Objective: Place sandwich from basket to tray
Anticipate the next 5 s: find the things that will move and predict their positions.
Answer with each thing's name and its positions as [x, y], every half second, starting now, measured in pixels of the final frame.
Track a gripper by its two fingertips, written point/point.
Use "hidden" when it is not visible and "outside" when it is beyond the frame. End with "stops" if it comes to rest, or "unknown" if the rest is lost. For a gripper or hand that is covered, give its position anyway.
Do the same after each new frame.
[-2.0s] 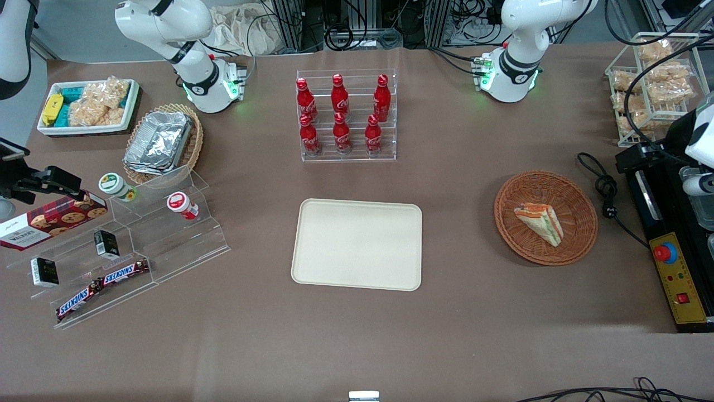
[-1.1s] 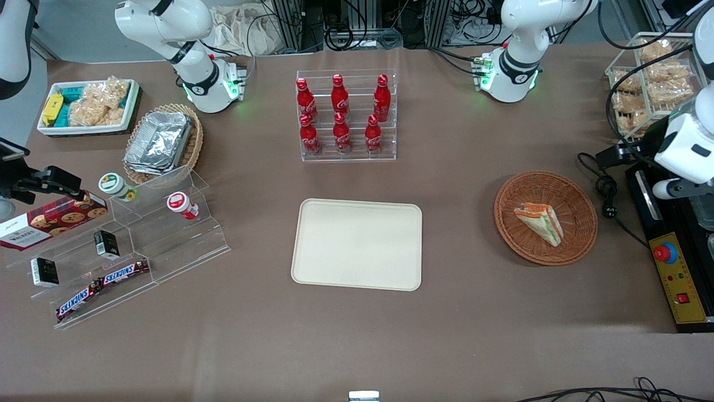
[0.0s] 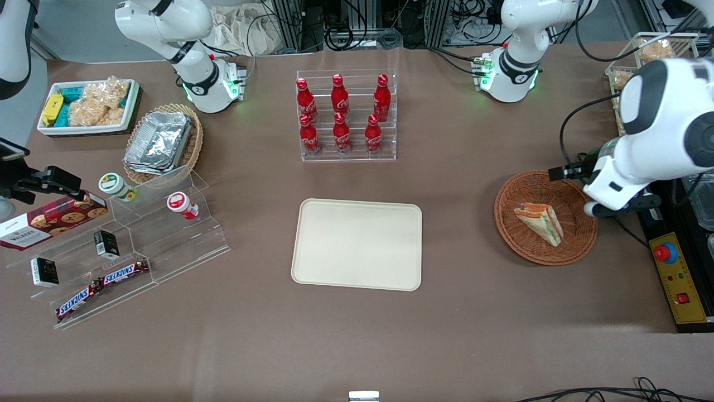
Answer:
wrapped triangular sandwich: [540, 221] [540, 221] [540, 221] [542, 219] [550, 211] [552, 205] [509, 207] [467, 212] [429, 230] [410, 240] [406, 244]
gripper: [553, 178]/[590, 171] [549, 202]/[579, 190] [542, 224]/[564, 206] [537, 230]/[555, 211] [543, 220]/[548, 213] [559, 203]/[562, 199] [526, 197]/[531, 194] [461, 204]/[466, 202] [418, 218]/[423, 218] [405, 232]/[410, 232] [404, 236]/[408, 237]

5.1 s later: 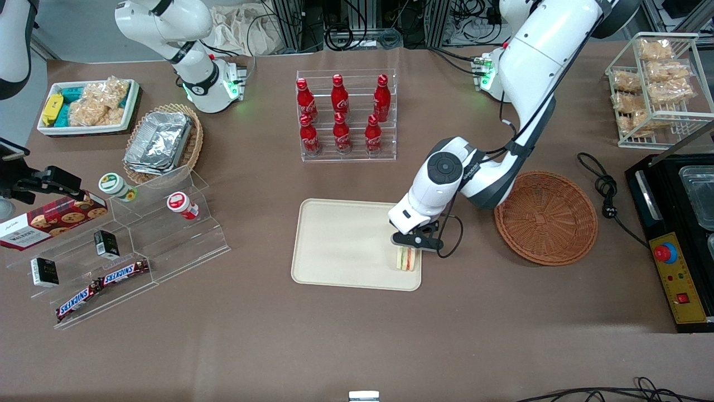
gripper: [403, 236]/[408, 237] [398, 236]/[415, 239] [413, 228]/[447, 231] [463, 208]/[500, 203] [528, 178]/[569, 177] [570, 179]/[615, 181] [589, 180]/[634, 181] stops

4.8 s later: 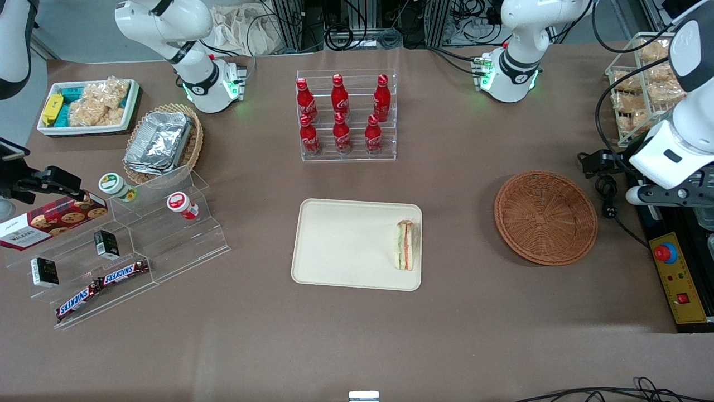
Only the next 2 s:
gripper: [588, 180]/[633, 181] [590, 186]/[636, 186] [601, 189]/[648, 187] [601, 202]/[646, 199] [585, 199]/[632, 200]

